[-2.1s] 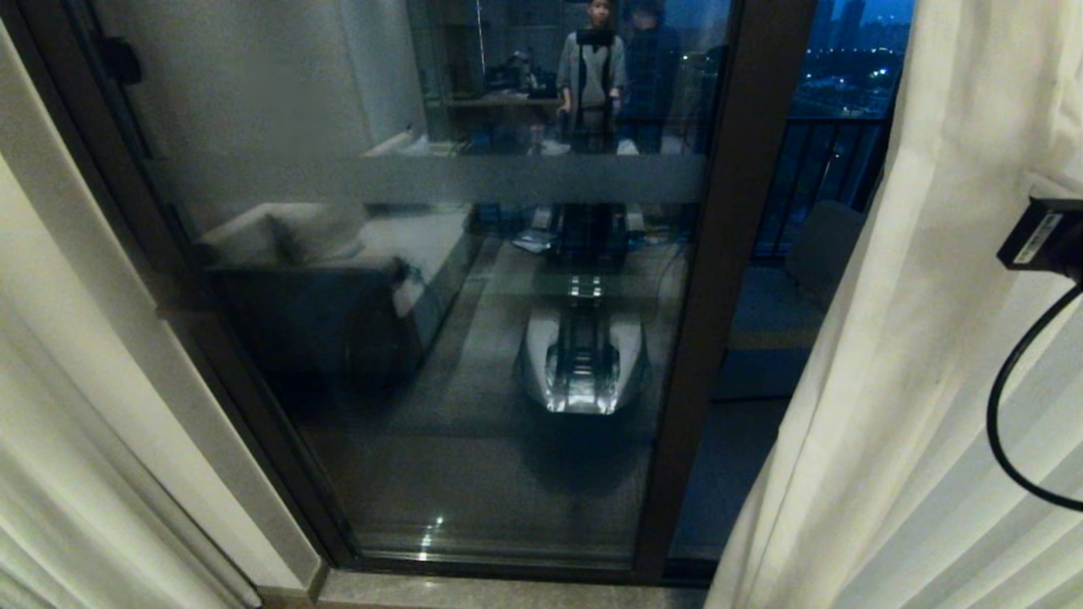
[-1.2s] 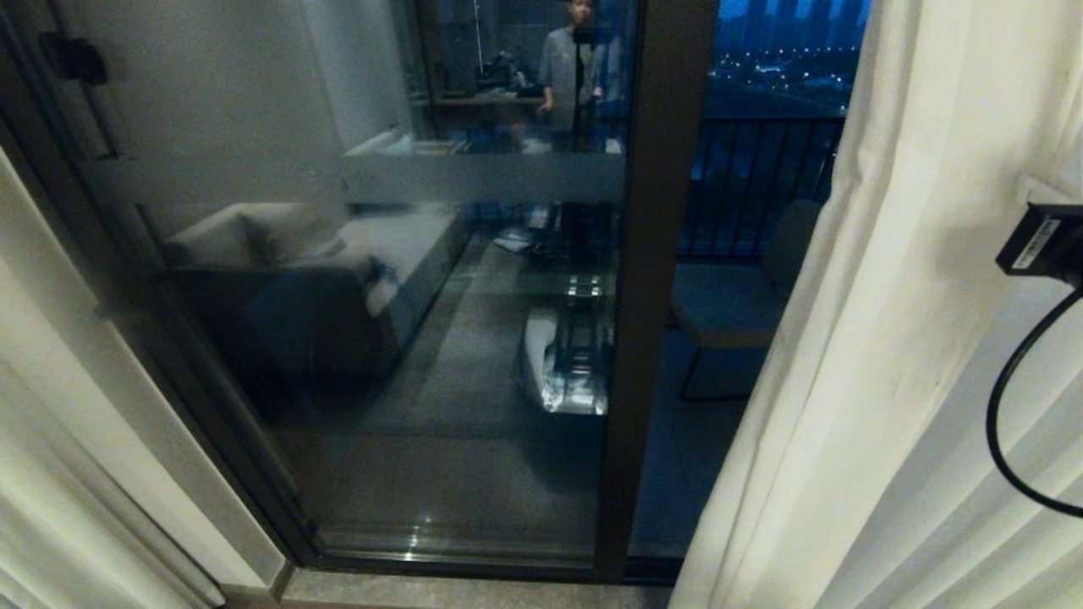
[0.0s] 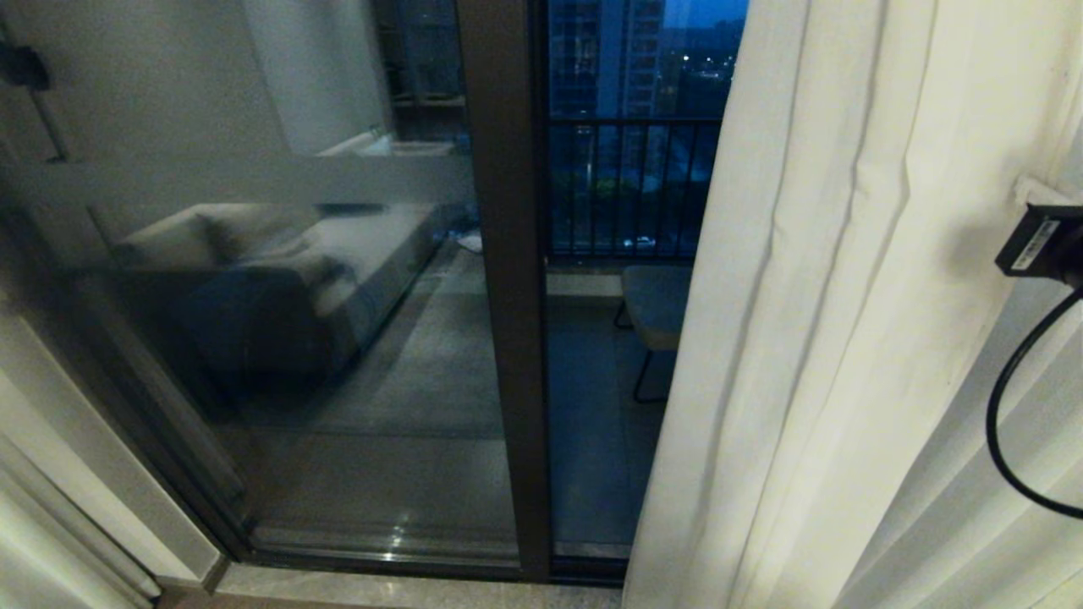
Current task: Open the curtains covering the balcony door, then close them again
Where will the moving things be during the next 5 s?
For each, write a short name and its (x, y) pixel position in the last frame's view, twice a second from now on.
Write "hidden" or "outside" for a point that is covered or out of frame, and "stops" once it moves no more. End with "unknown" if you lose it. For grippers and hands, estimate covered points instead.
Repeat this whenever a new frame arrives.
white sheer curtain: (851, 301) (838, 298) (826, 295) (810, 292) (807, 290) (807, 289) (807, 288) (808, 285) (809, 281) (816, 281) (838, 288)
robot's right gripper: (1051, 203) (1054, 202) (1055, 201) (1055, 201) (1056, 202) (1060, 203) (1065, 202) (1075, 189) outside outside outside

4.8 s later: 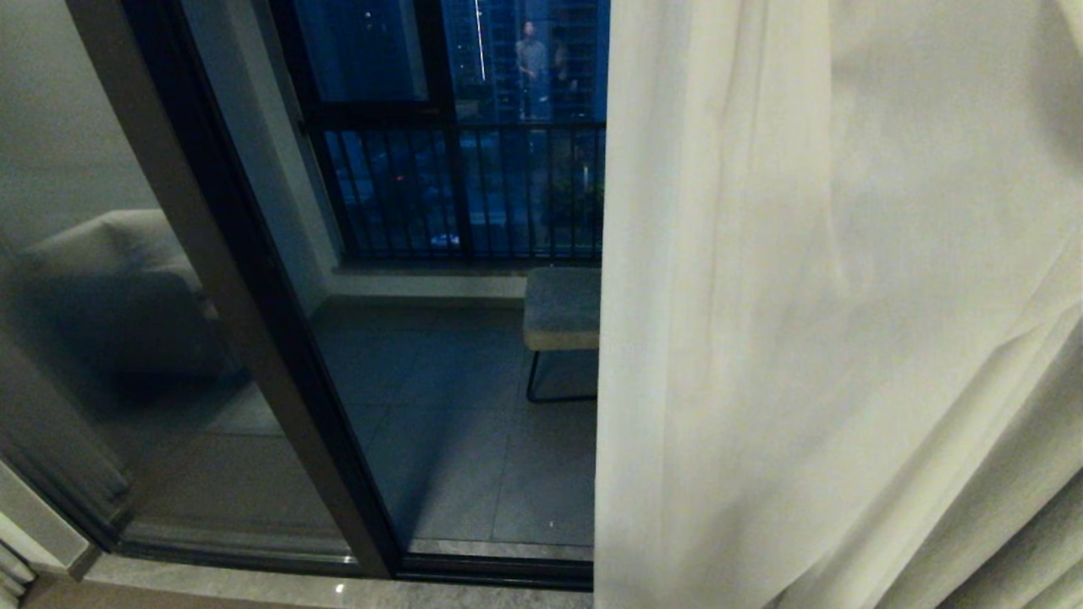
white sheer curtain: (826, 284) (857, 294) (877, 300) (895, 307) (910, 313) (927, 321) (943, 329) (949, 334) (954, 338) (956, 338) (946, 333)

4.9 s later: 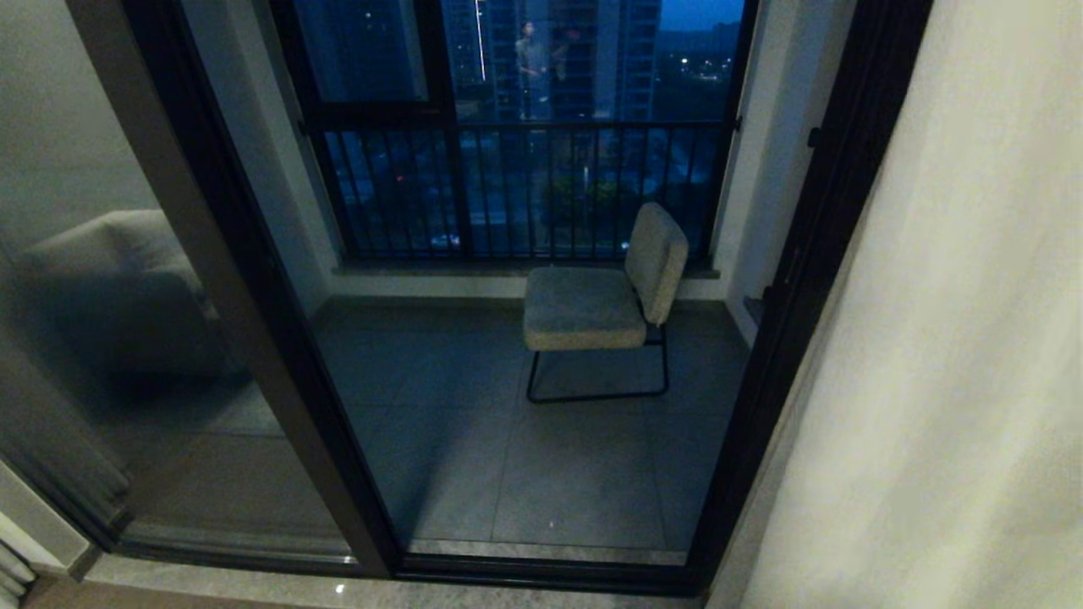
white sheer curtain: (954, 337) (921, 323) (887, 307) (859, 295) (868, 294) (865, 294) (868, 294) (872, 294) (874, 294) (868, 292) (862, 291)
robot's right gripper: outside outside outside (1068, 138) (1063, 126) (1051, 131) (1066, 145) outside outside outside outside

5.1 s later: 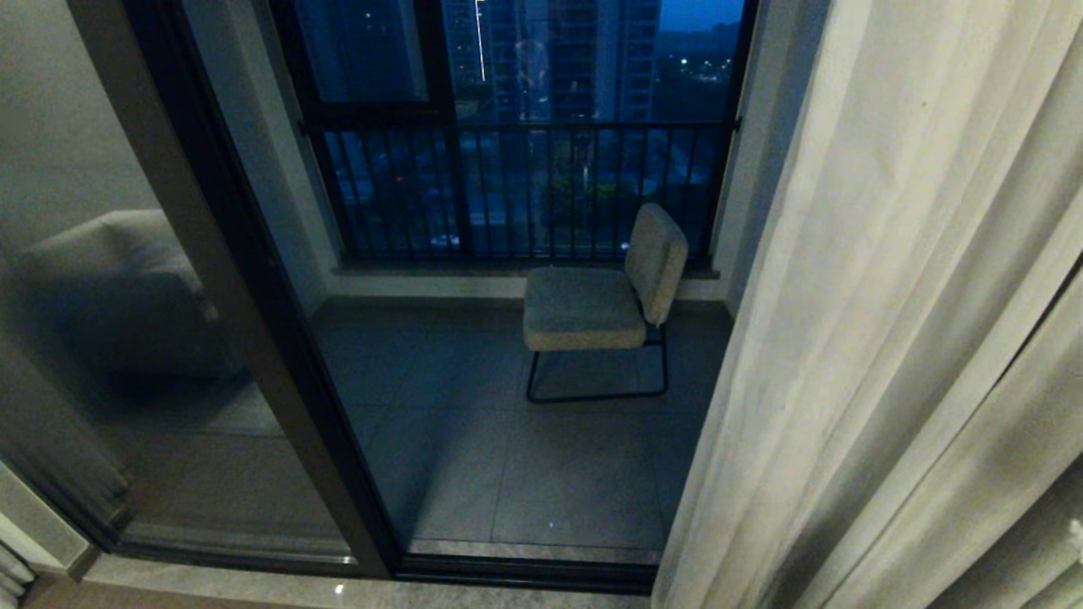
robot's right gripper: outside outside outside outside outside outside outside outside (1024, 228) (913, 162) (833, 136)

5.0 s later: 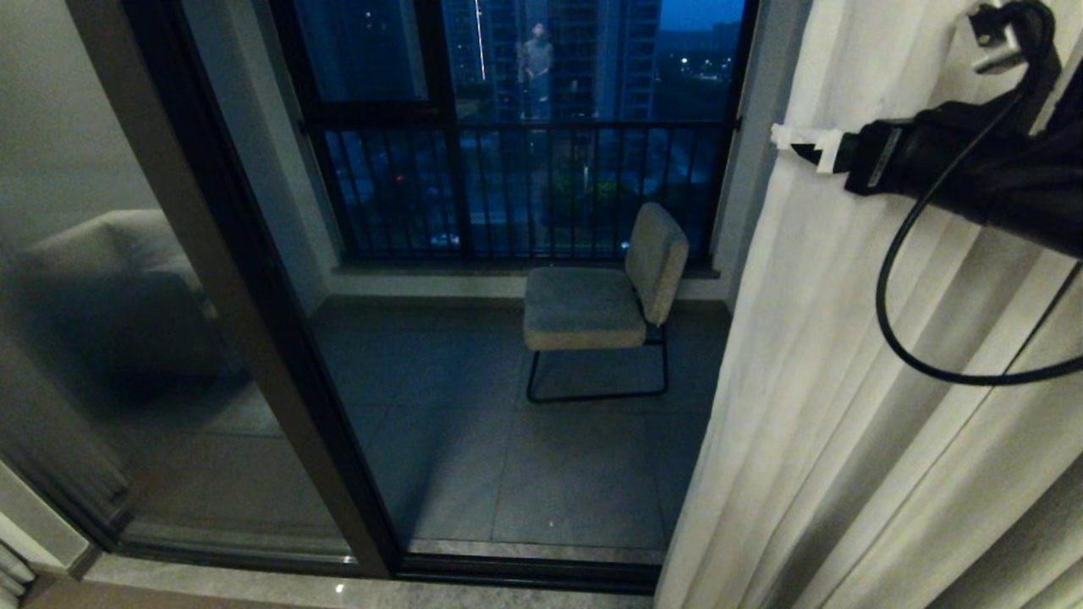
white sheer curtain: (860, 294) (848, 294) (847, 297) (862, 301) (872, 302) (883, 304) (889, 304) (887, 304) (894, 307) (916, 316) (933, 329)
robot's right gripper: (833, 136) (805, 131) (815, 133) (860, 116) (904, 112) (924, 117) (922, 121) stops

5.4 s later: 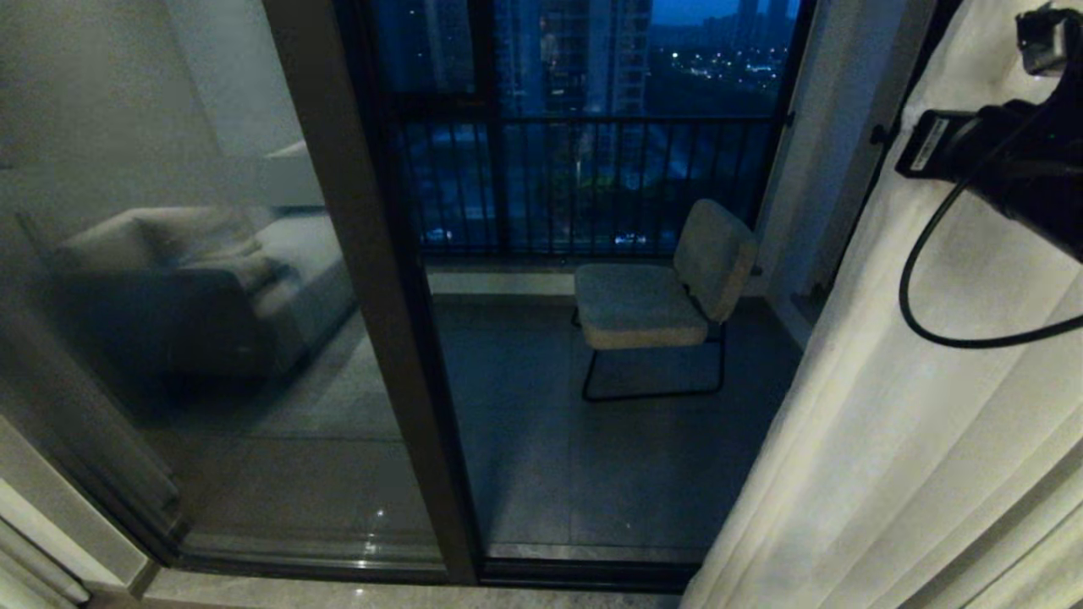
white sheer curtain: (937, 345) (930, 346) (935, 345) (938, 345) (941, 345) (939, 347) (937, 345) (932, 346) (929, 338) (919, 326) (890, 315)
robot's right gripper: (924, 126) (925, 125) (924, 126) (924, 125) (928, 126) (933, 130) (934, 132) (936, 127) (943, 104) (915, 44) (814, 17)

